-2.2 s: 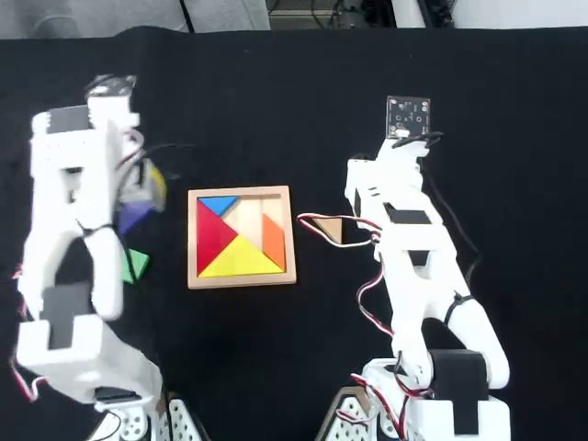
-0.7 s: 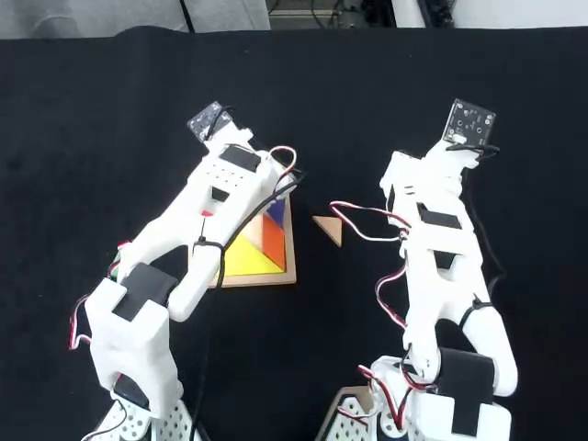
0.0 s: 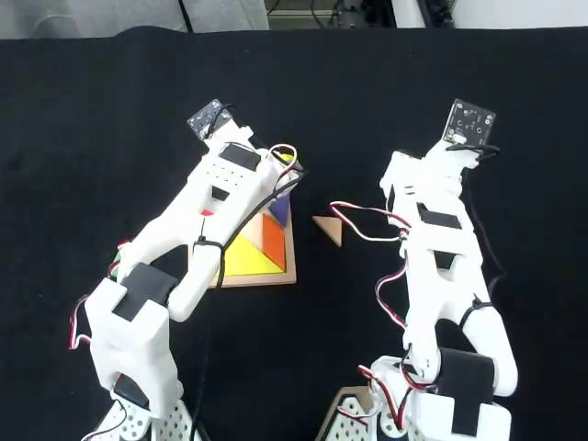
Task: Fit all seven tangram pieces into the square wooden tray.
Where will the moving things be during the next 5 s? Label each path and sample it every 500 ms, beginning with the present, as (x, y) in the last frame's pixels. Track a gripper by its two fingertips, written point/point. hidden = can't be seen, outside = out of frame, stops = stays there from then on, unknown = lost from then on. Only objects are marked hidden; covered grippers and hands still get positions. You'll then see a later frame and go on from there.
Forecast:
purple triangle: (276, 200) (276, 200) (276, 200) (276, 200) (276, 200) (277, 201) (275, 206) (275, 211) (278, 216) (278, 216) (272, 214)
left gripper: (294, 178)/(260, 204) (219, 152)/(180, 184) (108, 204)/(78, 235) (103, 201)/(75, 237) (103, 201)/(75, 237) (114, 203)/(84, 239) stops
right gripper: (404, 204)/(416, 209) (377, 206)/(390, 208) (329, 208)/(342, 206) (306, 204)/(318, 201) (294, 206)/(306, 202) (303, 198)/(315, 197) (297, 201)/(309, 199) (292, 203)/(304, 200) (288, 206)/(300, 202) (294, 207)/(306, 204) (289, 203)/(301, 200)

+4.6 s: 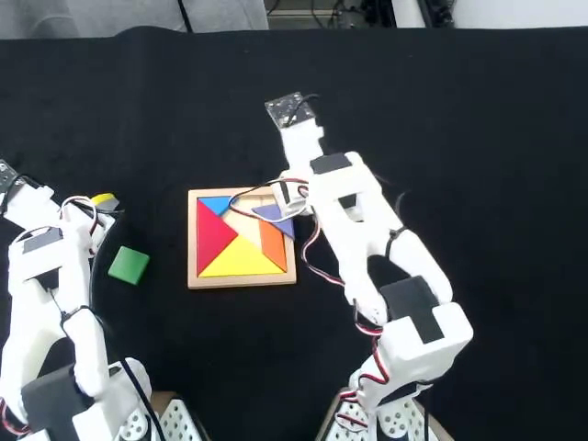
purple triangle: (278, 216) (270, 213) hidden hidden hidden (269, 209) (265, 209) (259, 208) (260, 207) hidden hidden
right gripper: (296, 208)/(308, 204) (288, 202)/(300, 198) (271, 217)/(283, 212) (268, 223)/(280, 218) (279, 214)/(291, 209) (290, 206)/(302, 201) (284, 207)/(296, 202) (271, 211)/(283, 206) (254, 217)/(266, 211) (246, 231)/(258, 225) (253, 227)/(265, 221)

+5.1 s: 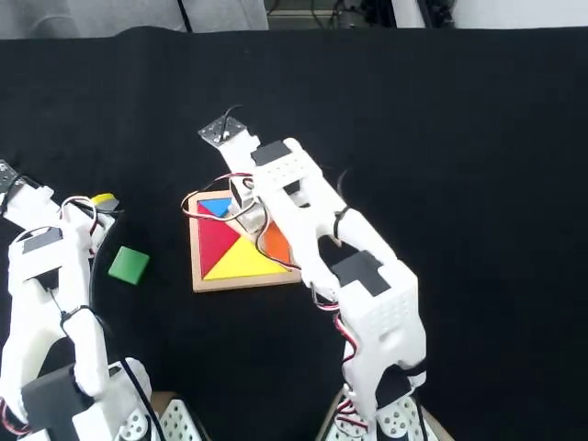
small tan triangle: (332, 227) hidden (332, 227) (331, 228) (331, 229) hidden hidden hidden hidden (343, 232) (343, 232)
right gripper: (254, 226)/(266, 220) (280, 211)/(293, 206) (334, 228)/(351, 223) (323, 223)/(345, 218) (312, 219)/(338, 213) (330, 245)/(359, 237) (351, 272)/(380, 259) (352, 249)/(382, 240) (354, 227)/(385, 220) (347, 214)/(380, 211) (326, 214)/(365, 217)

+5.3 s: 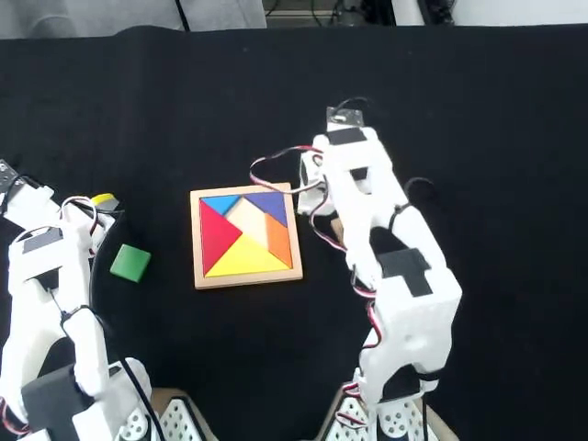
small tan triangle: (343, 232) (343, 230) (343, 228) (344, 229) (344, 229) (344, 229) (344, 229) (342, 228) (340, 227) (312, 214) (289, 219)
right gripper: (314, 215)/(356, 220) (318, 208)/(358, 215) (323, 213)/(358, 224) (322, 217)/(355, 226) (322, 219)/(355, 227) (322, 219)/(355, 227) (322, 219)/(355, 227) (323, 220)/(354, 227) (326, 221)/(352, 226) (298, 210)/(324, 213) (275, 214)/(301, 215)

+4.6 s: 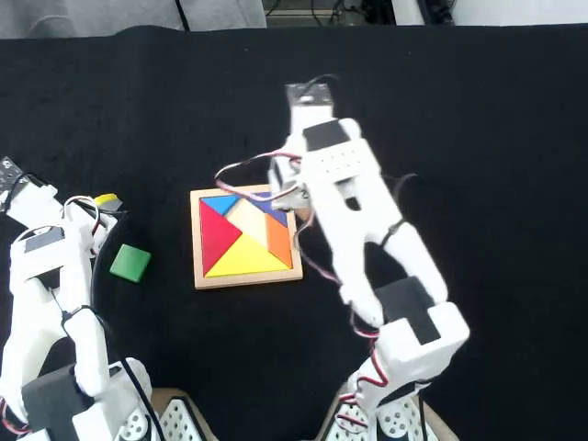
small tan triangle: (305, 211) (285, 221) (265, 230) (259, 232) stops
left gripper: (118, 203)/(86, 239) (118, 203)/(86, 239) (118, 203)/(86, 239) (118, 203)/(86, 239) (118, 204)/(86, 239) (119, 205)/(86, 239) (119, 206)/(86, 239) (138, 235)/(99, 247) (151, 264)/(108, 256) (148, 276)/(107, 260) (147, 273)/(111, 255)
right gripper: (291, 207)/(317, 209) (271, 216)/(297, 217) (250, 225)/(276, 225) (239, 225)/(270, 225) (252, 217)/(285, 216) (270, 206)/(303, 207) (289, 195)/(322, 197) (325, 198)/(357, 202) (349, 202)/(380, 207) stops

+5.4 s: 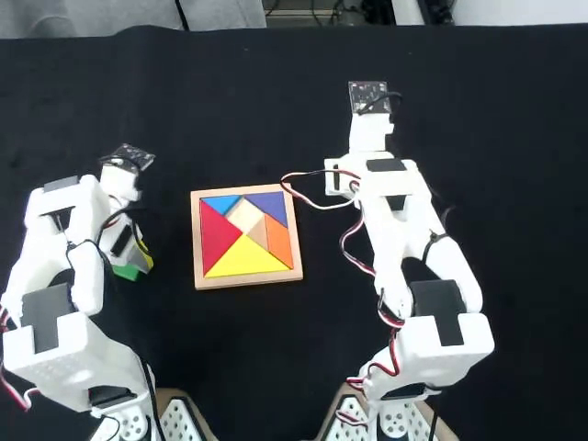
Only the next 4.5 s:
green square: (130, 262) (129, 264) (210, 215) (235, 202) (241, 206) (243, 213) stops
left gripper: (145, 272)/(113, 255) (144, 273)/(114, 255) (225, 222)/(195, 205) (251, 209)/(220, 192) (257, 214)/(226, 195) (254, 215)/(224, 198) (235, 191)/(205, 178) (177, 199)/(149, 191) (112, 243)/(87, 243) (119, 266)/(96, 272)
right gripper: (347, 198)/(379, 204) (347, 198)/(379, 204) (368, 192)/(398, 200) (374, 192)/(404, 201) (375, 193)/(405, 201) (375, 193)/(405, 201) (375, 193)/(405, 201) (361, 199)/(392, 205) (331, 222)/(362, 221) (318, 243)/(347, 239)

